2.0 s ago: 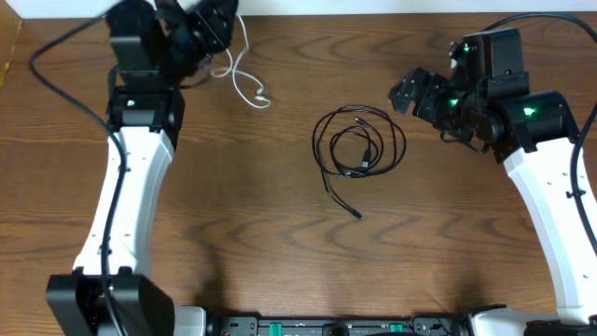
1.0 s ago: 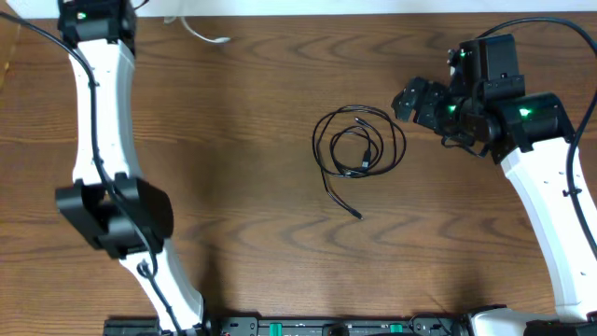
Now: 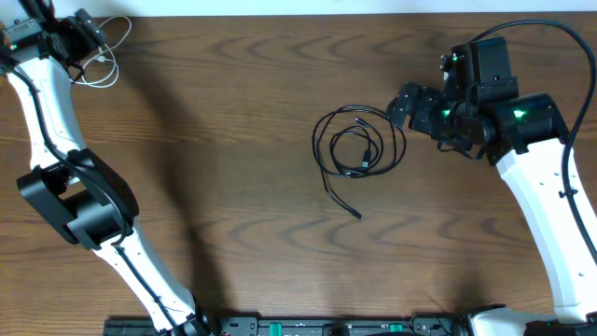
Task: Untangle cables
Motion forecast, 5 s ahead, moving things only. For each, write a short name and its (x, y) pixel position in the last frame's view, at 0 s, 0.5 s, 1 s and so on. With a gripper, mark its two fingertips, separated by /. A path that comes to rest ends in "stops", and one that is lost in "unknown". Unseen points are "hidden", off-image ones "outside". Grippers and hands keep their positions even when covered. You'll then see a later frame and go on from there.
kinked black cable: (354, 154) (354, 154) (354, 154) (354, 154) (354, 154) (354, 154) (354, 155) (354, 147) (357, 128) (350, 120) (338, 115)
robot's left gripper: (65, 51)/(101, 27) (195, 74)/(222, 54) (290, 138)/(322, 134) (318, 158)/(341, 159) (318, 158)/(337, 158) (313, 155)/(329, 155) (320, 154)/(322, 154) (341, 134)/(342, 134) (351, 89)/(352, 90) (340, 66)/(342, 67) (324, 67)/(326, 68)
robot's right gripper: (389, 108)/(433, 126) (386, 126)/(429, 143) (389, 130)/(432, 146) (405, 125)/(448, 144) (405, 125)/(448, 144) (405, 124)/(448, 144) (405, 124)/(448, 144) (404, 127)/(447, 146) (401, 126)/(443, 145) (386, 113)/(428, 124) (342, 123)/(379, 119)

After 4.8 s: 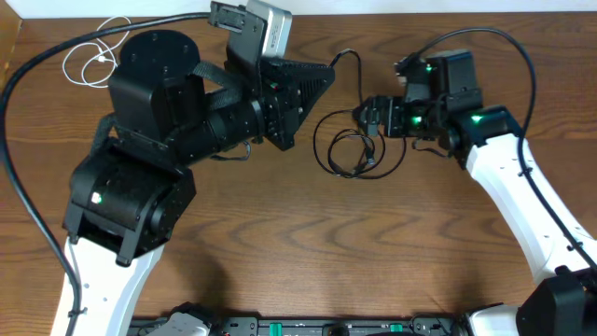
kinked black cable: (344, 117) (329, 112) (326, 108) (332, 110) (328, 113) (319, 117) (338, 115) (352, 119) (358, 133) (341, 138) (327, 142)
robot's left gripper: (330, 72)/(332, 73) (291, 60)/(293, 61) (284, 52)/(286, 52) (299, 56)/(301, 56) (299, 58)/(301, 58) (247, 71)/(274, 67) (280, 78)/(306, 80) (302, 74)/(326, 79) (294, 67)/(316, 58) (309, 77)/(331, 62) (316, 82)/(337, 66)
robot's right gripper: (353, 114)/(392, 114) (358, 114)/(397, 115) (363, 112)/(400, 111) (349, 123)/(370, 114) (359, 112)/(359, 112) (347, 90)/(347, 90) (364, 52)/(364, 52) (359, 64)/(359, 64) (352, 107)/(352, 107) (340, 112)/(340, 112) (332, 106)/(332, 106)

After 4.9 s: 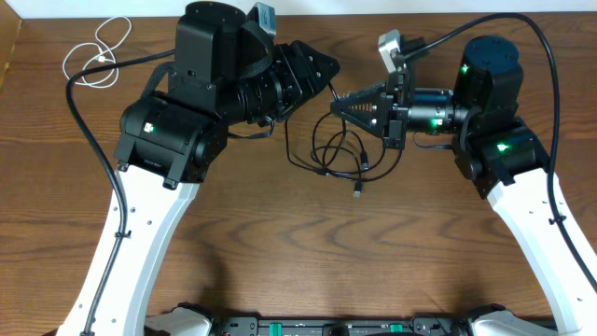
kinked black cable: (327, 142) (326, 141) (319, 143) (305, 140) (290, 138) (252, 132) (174, 124) (89, 127) (71, 142) (53, 156) (35, 171)
robot's left gripper: (316, 82)/(337, 66) (318, 81)/(335, 66) (320, 80)/(333, 68) (324, 75)/(327, 72) (308, 71)/(310, 69) (242, 61)/(243, 59) (154, 41)/(155, 40) outside outside outside (46, 116)/(47, 115)
robot's right gripper: (332, 106)/(332, 106) (322, 113)/(322, 113) (322, 113)/(322, 113) (322, 113)/(322, 113) (319, 124)/(325, 104) (317, 125)/(333, 103) (318, 124)/(334, 103) (318, 129)/(336, 111) (319, 126)/(338, 110) (320, 118)/(344, 103) (322, 114)/(348, 100)

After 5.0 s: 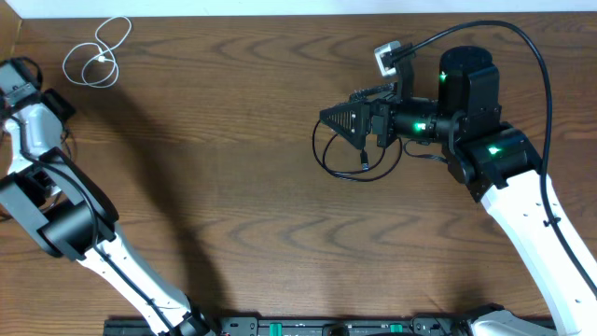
smooth looped black cable: (357, 146) (357, 146) (357, 146) (357, 146) (357, 146) (357, 146) (357, 146) (357, 146) (365, 160) (323, 136) (258, 126)
robot's left gripper: (46, 116)/(47, 115) (22, 125)/(37, 114) (11, 130)/(38, 108) (125, 76)/(143, 56) (262, 117)/(296, 106) (305, 165)/(346, 162) (313, 167)/(353, 161) (311, 176)/(342, 167) (324, 170)/(325, 169) (284, 141)/(285, 141) (196, 109)/(197, 108)
robot's right gripper: (322, 114)/(348, 100) (322, 112)/(350, 99) (324, 112)/(352, 100) (359, 117)/(402, 123) (407, 125)/(450, 143) (468, 128)/(510, 156) stops

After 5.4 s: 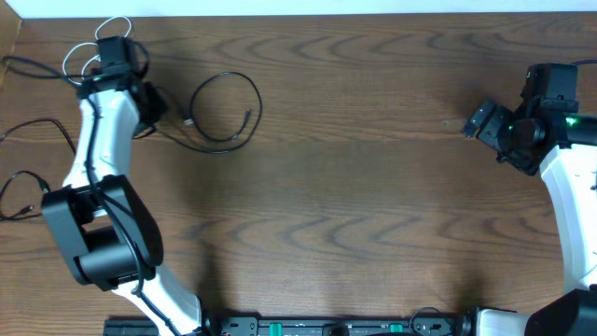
smooth looped black cable: (207, 118) (159, 124) (119, 128) (113, 131) (121, 131) (134, 128) (146, 125) stops
robot's left gripper: (142, 118)/(143, 117) (62, 143)/(64, 142) outside outside (53, 105)/(55, 104) (62, 112)/(68, 108) (77, 110)/(86, 103) (142, 110)/(157, 100) (154, 131)/(170, 121) (147, 128)/(163, 118) (153, 132)/(164, 125)

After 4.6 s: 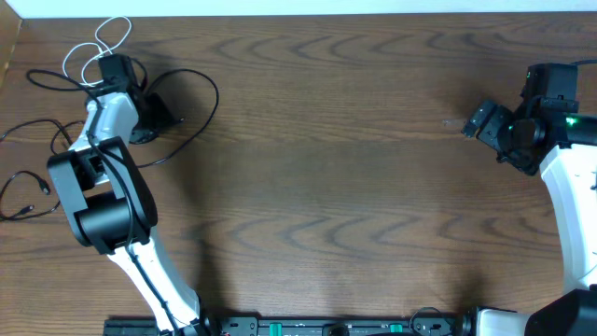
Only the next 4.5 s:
smooth looped black cable: (145, 125) (146, 125) (143, 132) (126, 136) (111, 142) stops
robot's left gripper: (151, 127)/(167, 117) (155, 131)/(161, 127) (144, 134)/(146, 134) (94, 128)/(95, 127) (60, 154)/(62, 153) (66, 164)/(77, 153) (77, 146)/(88, 137) (84, 140)/(96, 132) (89, 132)/(99, 126) (89, 135)/(98, 129)

